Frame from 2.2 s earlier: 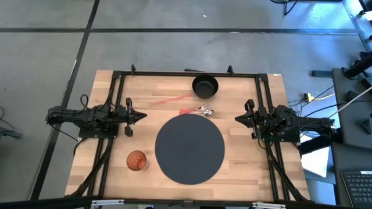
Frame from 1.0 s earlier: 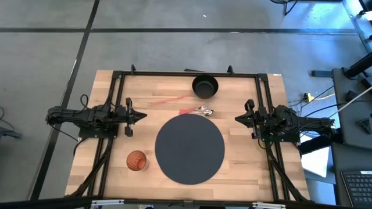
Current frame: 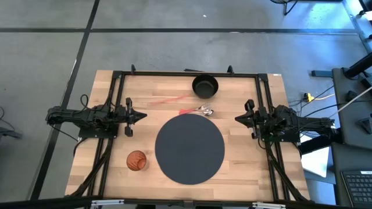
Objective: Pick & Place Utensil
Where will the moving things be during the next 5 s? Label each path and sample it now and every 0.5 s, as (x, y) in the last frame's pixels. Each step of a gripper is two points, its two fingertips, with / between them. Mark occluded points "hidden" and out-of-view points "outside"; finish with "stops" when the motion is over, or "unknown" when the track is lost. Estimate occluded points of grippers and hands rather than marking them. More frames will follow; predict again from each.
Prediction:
robot's right gripper: (236, 119)/(235, 119) (236, 119)/(235, 119) (236, 119)/(235, 119) (236, 119)/(235, 119) (236, 119)/(235, 119) (236, 116)/(236, 115) (231, 102)/(231, 101) (216, 84)/(216, 84) (214, 89)/(214, 86) (215, 94)/(212, 87) (213, 96)/(211, 90)

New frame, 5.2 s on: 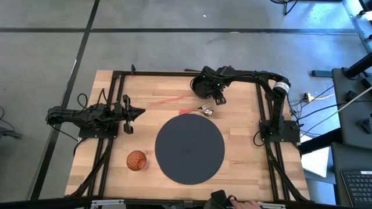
black bowl: (205, 87) (205, 83) (204, 80) (195, 110) (190, 132) (191, 143) (192, 145) (192, 145) (193, 146) (193, 150) (191, 153)
robot's right gripper: (213, 96)/(212, 91) (215, 90)/(215, 90) (208, 93)/(208, 92) (202, 125)/(202, 125) (197, 145)/(197, 144) (199, 156)/(199, 156) (201, 156)/(200, 156) (201, 157)/(201, 156) (201, 158)/(200, 158) (202, 162)/(199, 159) (202, 180)/(199, 178)

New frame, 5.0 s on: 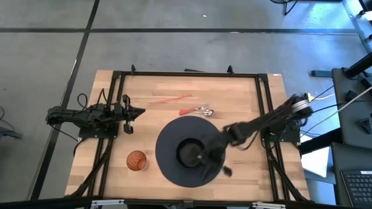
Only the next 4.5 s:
robot's left gripper: (145, 110)/(145, 110) (145, 110)/(145, 110) (145, 110)/(145, 110) (145, 110)/(145, 110) (145, 109)/(145, 109) (144, 107)/(144, 107) (140, 98)/(140, 98) (149, 103)/(149, 103) (148, 113)/(148, 113) (153, 121)/(153, 121)
robot's right gripper: (202, 180)/(199, 178) (233, 143)/(233, 143) (248, 125)/(248, 125) (240, 122)/(240, 122) (238, 124)/(238, 123) (239, 126)/(239, 125) (240, 124)/(240, 123) (240, 119)/(240, 118) stops

